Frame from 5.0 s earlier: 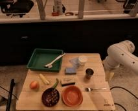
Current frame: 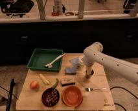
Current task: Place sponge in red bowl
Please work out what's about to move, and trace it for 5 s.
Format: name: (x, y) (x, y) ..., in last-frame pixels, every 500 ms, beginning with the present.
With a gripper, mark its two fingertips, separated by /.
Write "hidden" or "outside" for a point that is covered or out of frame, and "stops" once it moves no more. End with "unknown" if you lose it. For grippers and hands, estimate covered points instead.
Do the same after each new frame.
small metal cup: (89, 73) (89, 74) (88, 74) (86, 73) stops
robot's right gripper: (88, 74)/(82, 62) (87, 74)/(81, 62) (86, 74)/(81, 62) (85, 74)/(80, 62) (84, 74)/(79, 62) (85, 71)/(79, 60) (83, 70)/(77, 58) (78, 70)/(72, 59) (76, 72)/(70, 61) (75, 75)/(70, 64) (74, 74)/(70, 67)

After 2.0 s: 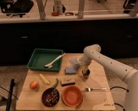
blue sponge: (71, 71) (71, 71) (71, 71) (71, 71) (71, 71) (71, 71) (70, 70) (69, 71) (69, 73) (70, 75) (70, 77)
robot's right gripper: (84, 74)/(79, 62) (85, 71)/(79, 60) (83, 70)/(77, 58) (78, 70)/(72, 59) (76, 72)/(70, 61) (75, 75)/(70, 64) (74, 74)/(70, 67) (72, 70)/(71, 68) (71, 66)/(71, 65) (70, 65)/(70, 64) (72, 65)/(72, 65)

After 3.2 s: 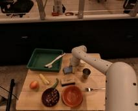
blue sponge: (69, 70) (69, 72) (69, 74) (70, 76) (70, 78) (70, 80) (71, 82) (71, 84) (72, 86) (72, 88) (72, 90)
robot's right gripper: (73, 73)/(70, 68) (71, 68)/(71, 67) (70, 65)/(70, 64) (72, 65)/(71, 64) (73, 66)/(73, 65) (75, 67)/(74, 67) (76, 71)/(76, 71) (76, 75)/(76, 74) (76, 80)/(76, 79) (75, 84)/(74, 83) (75, 88)/(74, 88)

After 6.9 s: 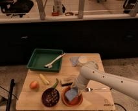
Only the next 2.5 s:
robot's right gripper: (81, 98)/(70, 86) (83, 98)/(70, 86) (83, 97)/(70, 86) (83, 97)/(71, 85) (83, 97)/(71, 85) (83, 96)/(71, 84)

